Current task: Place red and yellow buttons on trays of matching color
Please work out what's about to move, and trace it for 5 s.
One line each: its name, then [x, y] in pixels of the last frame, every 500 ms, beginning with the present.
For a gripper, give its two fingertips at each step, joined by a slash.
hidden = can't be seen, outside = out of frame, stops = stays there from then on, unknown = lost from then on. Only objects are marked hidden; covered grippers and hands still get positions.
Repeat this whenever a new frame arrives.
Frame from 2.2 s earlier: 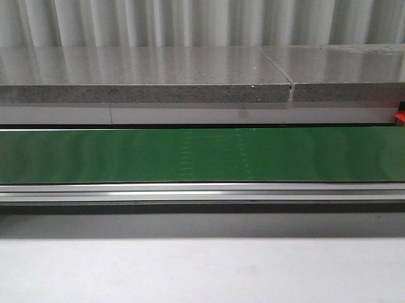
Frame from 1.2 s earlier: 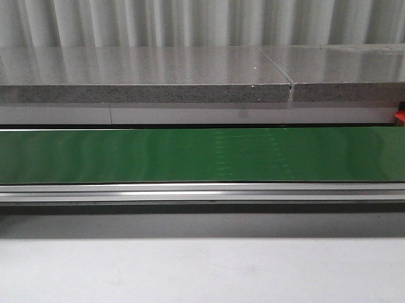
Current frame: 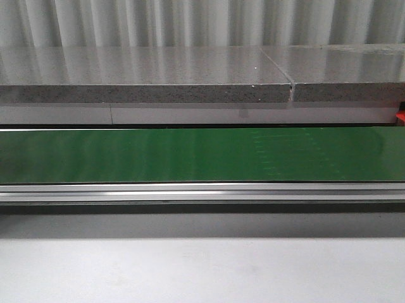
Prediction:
red mushroom push button: hidden hidden hidden [0, 135] [13, 134] [30, 134] [48, 134] [68, 134] [91, 134] [109, 134] [128, 134]

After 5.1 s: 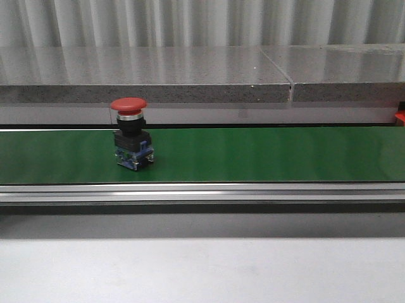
red mushroom push button: [132, 134] [152, 133] [169, 133] [188, 133] [207, 133] [226, 133] [246, 133] [267, 133] [286, 132] [304, 132] [323, 132]
yellow mushroom push button: hidden hidden hidden hidden hidden hidden [3, 129] [18, 129] [34, 129] [50, 128] [68, 128]

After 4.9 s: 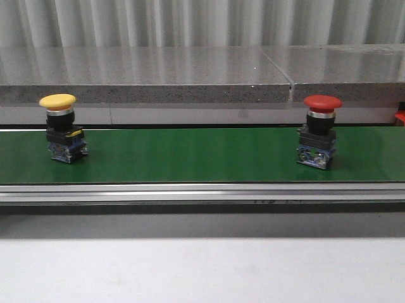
red mushroom push button: [319, 132] [339, 132] [356, 132] [374, 131] [389, 134] hidden hidden hidden hidden hidden hidden
yellow mushroom push button: [64, 128] [82, 128] [97, 128] [115, 128] [134, 128] [151, 127] [169, 127] [186, 127] [203, 127] [218, 126] [236, 126]
black robot gripper: outside outside outside [358, 109]/[404, 103] [368, 129]/[402, 124] outside outside outside outside outside outside

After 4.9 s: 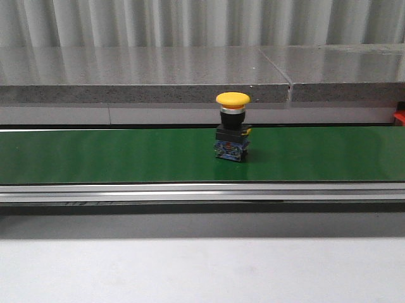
yellow mushroom push button: [232, 126] [252, 126] [268, 126] [287, 126] [306, 126] [319, 125] [399, 72] hidden hidden hidden hidden
black robot gripper: outside outside [399, 80]/[404, 76] [341, 106]/[368, 100] [297, 127]/[337, 120] [305, 123]/[327, 118] [386, 62]/[404, 59] outside outside outside outside

